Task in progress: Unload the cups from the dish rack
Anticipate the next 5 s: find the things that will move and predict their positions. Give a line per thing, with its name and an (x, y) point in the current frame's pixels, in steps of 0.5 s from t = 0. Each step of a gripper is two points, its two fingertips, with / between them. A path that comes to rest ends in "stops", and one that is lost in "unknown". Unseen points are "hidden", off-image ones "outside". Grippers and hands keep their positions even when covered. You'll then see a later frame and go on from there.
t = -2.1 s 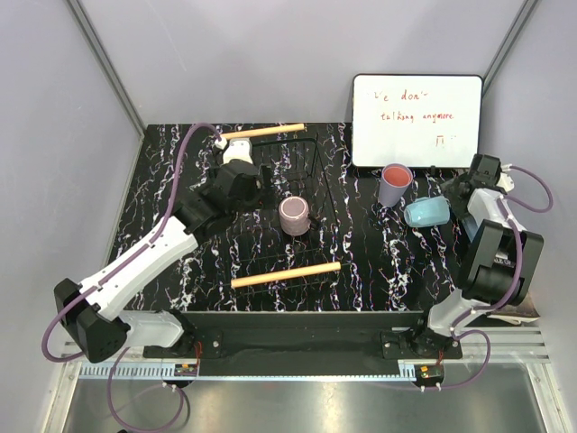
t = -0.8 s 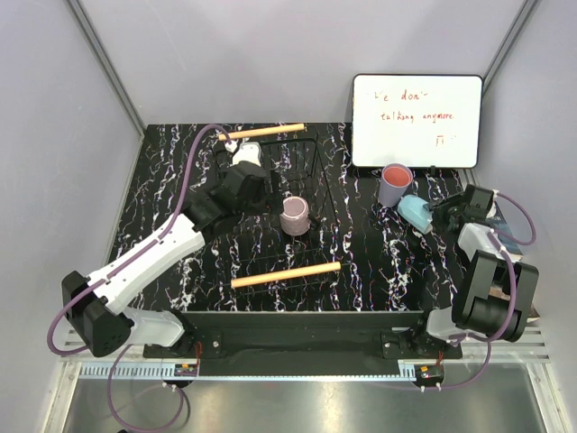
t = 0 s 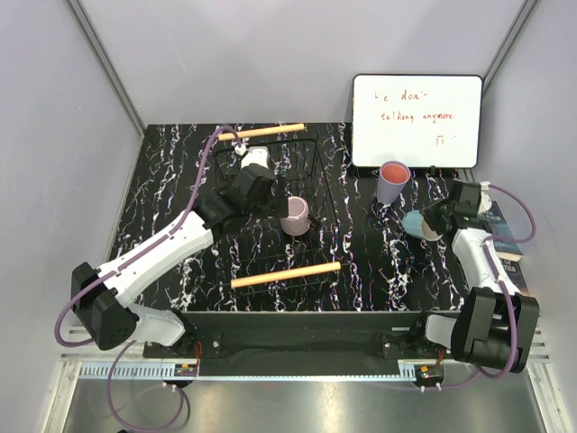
light blue mug: (421, 225) (435, 218) (436, 197) (432, 191) (430, 190) (432, 188) stops
pink mug with black handle: (295, 216) (295, 216) (295, 216) (295, 216) (295, 216) (295, 216) (295, 216) (295, 216) (295, 217) (296, 222) (297, 228)
left gripper: (283, 180)/(286, 216) (287, 186)/(289, 220) (290, 188)/(291, 223) (291, 189)/(291, 224) (292, 189)/(292, 224) (293, 189)/(292, 225) (290, 177)/(290, 205) (302, 172)/(290, 195) (309, 179)/(287, 196) (308, 198)/(287, 206) (308, 218)/(287, 218)
right gripper: (421, 212)/(427, 218) (430, 205)/(437, 210) (427, 183)/(434, 186) (421, 176)/(429, 178) (420, 174)/(429, 177) (418, 169)/(432, 173) (388, 142)/(404, 153) (363, 158)/(378, 169) (352, 177)/(366, 188) (350, 184)/(364, 194) (348, 188)/(362, 198)

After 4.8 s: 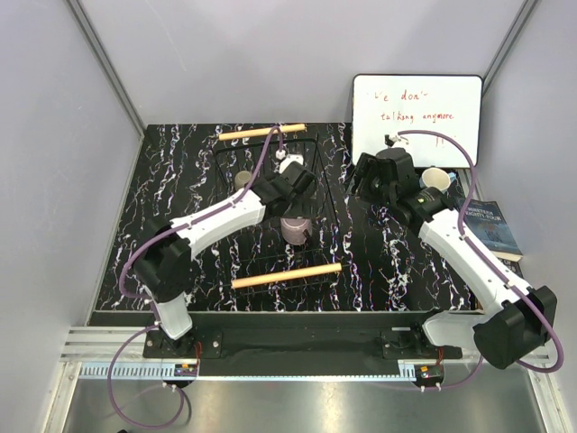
pink mug with black handle: (297, 226) (297, 228) (295, 222) (294, 208) (299, 194) (307, 192) (311, 195) (332, 207) (386, 202) (388, 211) (389, 219)
left gripper: (308, 212)/(288, 214) (307, 222)/(287, 221) (304, 217)/(285, 217) (300, 201)/(286, 205) (298, 188)/(292, 195) (301, 189)/(296, 195) (304, 193)/(298, 198) (299, 183)/(295, 189) (275, 185)/(263, 195) (262, 191)/(255, 205) (252, 197)/(250, 213)
right gripper: (348, 188)/(362, 198) (348, 190)/(362, 200) (349, 189)/(362, 201) (343, 188)/(357, 202) (325, 188)/(342, 202) (314, 186)/(327, 195) (307, 186)/(317, 192) (327, 201)/(333, 207) (376, 197)/(384, 204) (377, 203)/(385, 208) (378, 209)/(385, 213)

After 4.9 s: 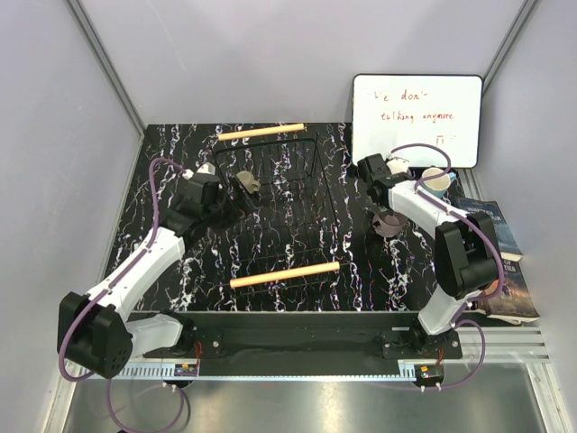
small beige cup: (245, 183) (245, 183) (245, 183) (245, 183) (245, 183) (246, 184) (248, 185) (251, 186) (249, 186) (250, 186) (264, 182)
left gripper: (252, 197)/(250, 213) (252, 197)/(249, 213) (246, 188)/(250, 208) (252, 153)/(249, 171) (258, 171)/(241, 178) (257, 177)/(241, 180) (256, 180)/(242, 182) (255, 182)/(243, 184) (254, 184)/(243, 185) (255, 184)/(244, 186) (269, 177)/(259, 182)
right gripper: (378, 208)/(385, 212) (377, 213)/(386, 216) (364, 193)/(382, 203) (353, 170)/(365, 185) (342, 173)/(358, 188) (338, 181)/(355, 195) stops

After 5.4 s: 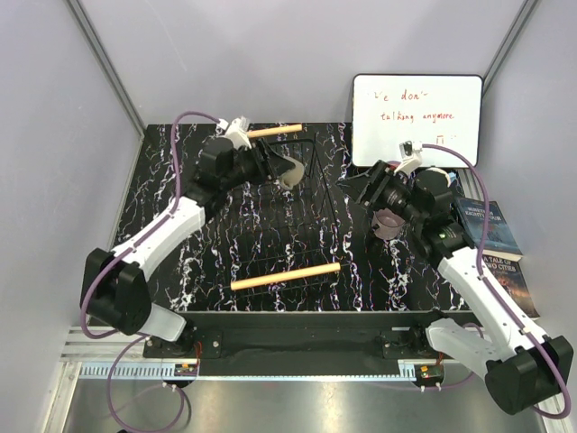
small beige cup: (290, 172) (298, 179) (308, 181) (321, 191) (330, 194) (377, 199) hidden (429, 238) (432, 233) (427, 242) (426, 242)
left gripper: (295, 165)/(286, 173) (298, 173)/(293, 178) (306, 175)/(302, 180) (320, 185)/(314, 189) (328, 187)/(322, 192) (303, 164)/(294, 172) (278, 182)/(267, 197) (262, 187)/(264, 207) (259, 190)/(264, 212) (261, 191)/(267, 214) (263, 191)/(268, 215)
right gripper: (336, 183)/(356, 200) (326, 191)/(345, 205) (317, 196)/(333, 205) (315, 194)/(328, 202) (315, 197)/(325, 201) (367, 193)/(375, 203) (406, 225)/(414, 231) (422, 234)/(429, 239) (426, 229)/(433, 234) (419, 236)/(427, 242) (417, 236)/(426, 242)

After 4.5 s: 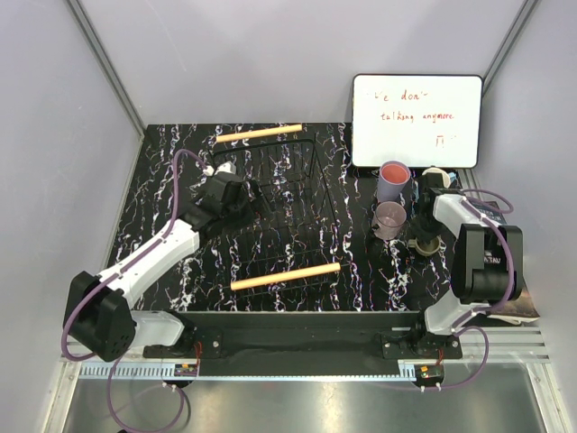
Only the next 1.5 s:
right gripper: (418, 237)/(426, 243) (417, 236)/(426, 242) (414, 227)/(428, 234) (416, 207)/(431, 222)

